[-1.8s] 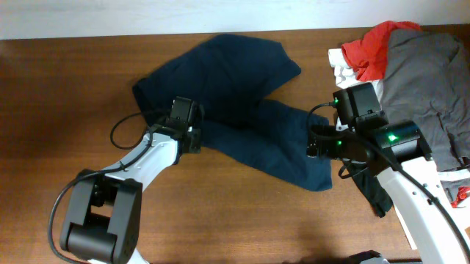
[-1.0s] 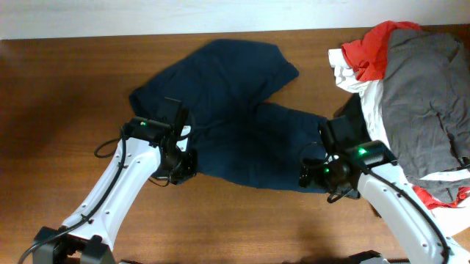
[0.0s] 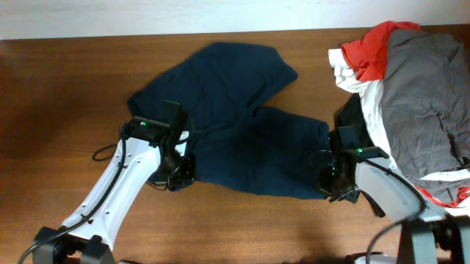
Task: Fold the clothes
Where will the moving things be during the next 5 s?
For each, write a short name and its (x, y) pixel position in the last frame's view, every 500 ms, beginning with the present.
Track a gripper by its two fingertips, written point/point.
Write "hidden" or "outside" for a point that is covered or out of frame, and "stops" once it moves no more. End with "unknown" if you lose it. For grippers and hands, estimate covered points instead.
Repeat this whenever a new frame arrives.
navy blue shorts: (230, 123) (229, 140) (226, 132) (222, 131) (212, 124) (202, 122) (197, 122) (196, 123) (197, 124) (201, 126) (222, 132)
robot's left gripper: (184, 179)/(184, 179) (188, 203)/(188, 203) (179, 187)/(179, 187) (169, 168)/(169, 168) (140, 152)/(140, 152) (118, 148)/(127, 138) (93, 148)/(120, 119) (101, 123)/(135, 100) (101, 118)/(134, 95) (104, 121)/(138, 98) (112, 125)/(146, 105)
robot's right gripper: (328, 193)/(329, 193) (358, 155)/(358, 155) (346, 102)/(347, 102) (293, 76)/(293, 76) (279, 57)/(279, 57) (259, 57)/(260, 56) (257, 61)/(285, 55) (246, 97)/(268, 88) (249, 122)/(251, 122) (285, 142)/(285, 142) (321, 168)/(321, 168)

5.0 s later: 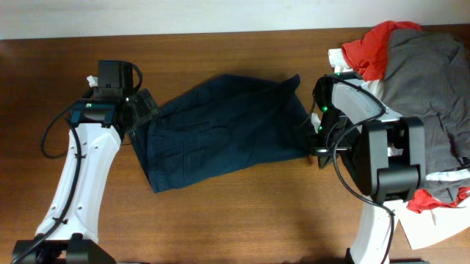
navy blue shorts: (222, 132) (225, 132) (225, 132) (225, 131) (224, 129) (224, 128) (225, 128) (232, 124) (236, 118) (224, 116) (213, 113)
robot's left gripper: (112, 125)/(146, 105) (138, 130)/(174, 126) (145, 124)/(179, 128) (166, 126)/(166, 126) (158, 108)/(158, 108) (156, 106)/(156, 106) (156, 106)/(156, 106) (151, 103)/(151, 103) (142, 123)/(142, 123) (124, 103)/(124, 103) (123, 78)/(123, 78)
robot's right gripper: (321, 168)/(321, 168) (293, 104)/(313, 103) (290, 104)/(310, 103) (289, 95)/(306, 93) (282, 76)/(298, 74) (279, 86)/(301, 83) (287, 86)/(287, 86) (321, 84)/(321, 84) (338, 98)/(338, 98) (288, 65)/(288, 65) (280, 68)/(281, 68)

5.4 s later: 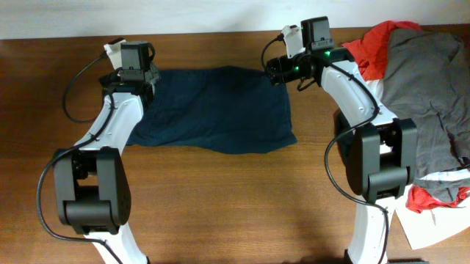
robot's left gripper: (108, 79)/(139, 64) (114, 94)/(149, 85) (110, 108)/(145, 99) (107, 115)/(141, 106) (102, 108)/(109, 106) (119, 108)/(137, 104) (108, 118)/(126, 114) (114, 116)/(132, 113) (119, 110)/(135, 108) (141, 119)/(141, 119) (129, 107)/(130, 107)
robot's right gripper: (267, 71)/(293, 63) (278, 96)/(307, 90) (256, 91)/(277, 83) (263, 97)/(285, 92) (267, 106)/(267, 106) stops

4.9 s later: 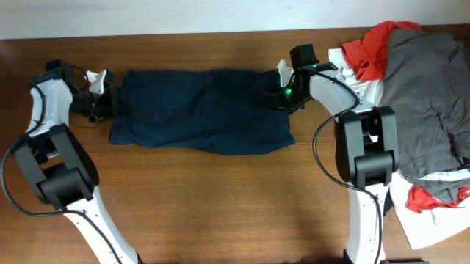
navy blue shorts: (206, 111) (189, 103) (200, 106) (205, 107) (212, 108) (220, 109) (230, 109) (236, 110) stops
robot's left gripper: (129, 109)/(130, 109) (114, 93)/(115, 93) (149, 86)/(150, 86) (160, 87)/(161, 87) (176, 88)/(177, 89) (192, 93)/(193, 93) (228, 86)/(229, 87) (248, 88)/(249, 89) (248, 84)/(264, 97) (238, 76)/(266, 95) (189, 92)/(216, 99)
robot's right gripper: (269, 106)/(269, 107) (258, 110)/(258, 110) (257, 110)/(257, 110) (257, 110)/(257, 110) (257, 110)/(257, 110) (257, 110)/(257, 110) (257, 110)/(257, 110) (260, 106)/(260, 106) (305, 68)/(305, 68) (311, 80)/(315, 82) (307, 86)/(318, 90)

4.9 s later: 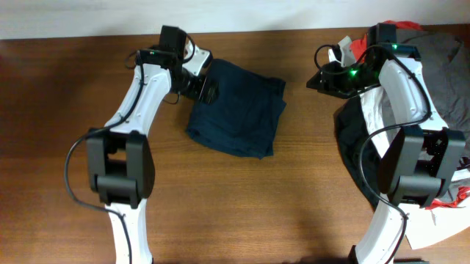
navy blue shorts: (238, 108) (232, 101) (222, 91) (123, 74) (62, 93) (60, 94) (59, 95) (57, 95) (62, 92) stops
robot's left gripper: (190, 84)/(218, 92) (211, 100)/(217, 101) (197, 85)/(198, 85) (95, 89)/(95, 88) (48, 123)/(47, 121) (57, 137)/(48, 106) (15, 102)/(32, 77) (67, 104)/(67, 104) (85, 97)/(85, 97) (73, 95)/(99, 85) (29, 36)/(71, 22)
robot's right gripper: (307, 85)/(317, 89) (307, 87)/(318, 91) (307, 87)/(318, 91) (310, 89)/(322, 93) (310, 89)/(322, 93) (310, 89)/(322, 93) (309, 89)/(323, 93) (309, 89)/(323, 94) (309, 89)/(323, 93) (307, 81)/(324, 86) (331, 45)/(365, 47)

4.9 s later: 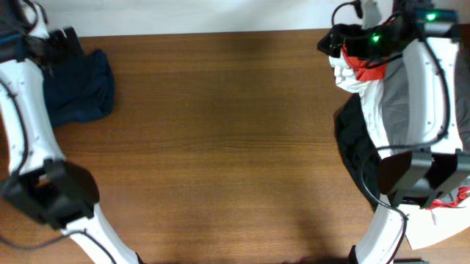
robot's left gripper: (38, 55)/(76, 41) (20, 22)/(66, 10) (21, 22)/(66, 10) (21, 23)/(67, 10) (21, 23)/(67, 10) (21, 23)/(67, 10) (21, 23)/(67, 10) (21, 23)/(67, 10) (24, 27)/(69, 15) (57, 29)/(107, 25) (117, 115)/(158, 116)
robot's right gripper: (320, 47)/(349, 50) (359, 34)/(405, 30) (372, 30)/(419, 36) (394, 25)/(457, 17) (345, 128)/(391, 121) (328, 161)/(366, 154) stops

